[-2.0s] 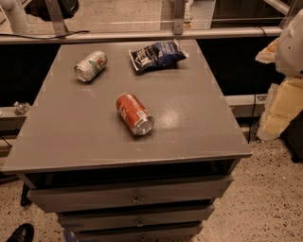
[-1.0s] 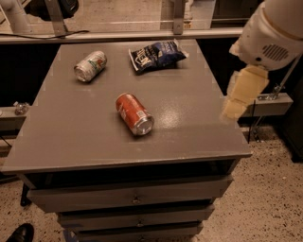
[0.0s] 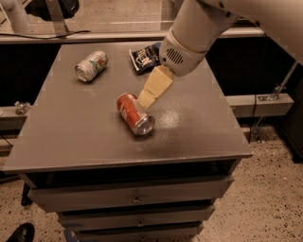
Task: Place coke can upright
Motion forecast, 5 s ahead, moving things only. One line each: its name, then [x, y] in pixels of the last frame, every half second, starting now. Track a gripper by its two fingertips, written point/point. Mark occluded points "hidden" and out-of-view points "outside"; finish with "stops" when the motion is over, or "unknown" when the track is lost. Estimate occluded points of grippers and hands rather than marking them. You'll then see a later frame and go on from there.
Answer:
red coke can: [135, 114] [135, 114] [134, 114] [135, 114] [138, 111] [144, 101] [155, 80] [158, 66] [156, 55] [153, 44] [154, 46]
robot gripper: [140, 110]/[187, 65] [119, 113]/[171, 80] [106, 115]/[159, 90] [110, 118]/[148, 100] [120, 116]/[146, 101] [128, 106]/[150, 91] [137, 83]/[158, 69] [140, 67]/[157, 53] [139, 52]/[155, 41] [137, 41]/[155, 30] [138, 43]/[156, 31]

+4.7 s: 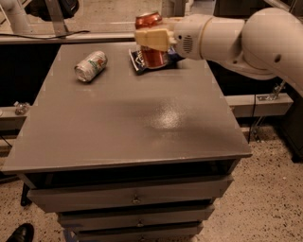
red coke can: [152, 41] [154, 49] [157, 57] [158, 65] [159, 75] [160, 79] [164, 81] [169, 84] [172, 87] stops
robot gripper: [136, 37]/[154, 26] [139, 46]/[157, 34] [143, 56]/[160, 42] [145, 66]/[163, 51] [146, 76]/[164, 60] [148, 79]/[165, 64] [152, 82]/[168, 66] [157, 85]/[173, 69] [161, 89]/[178, 74] [161, 89]/[178, 74] [162, 95]/[183, 74]

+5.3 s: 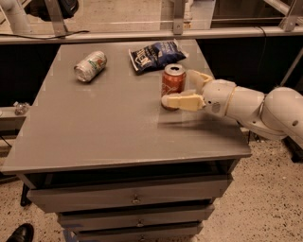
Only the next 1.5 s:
robot gripper: [163, 101]/[189, 73] [176, 105]/[209, 68] [203, 97]/[237, 53] [223, 91]/[258, 43]

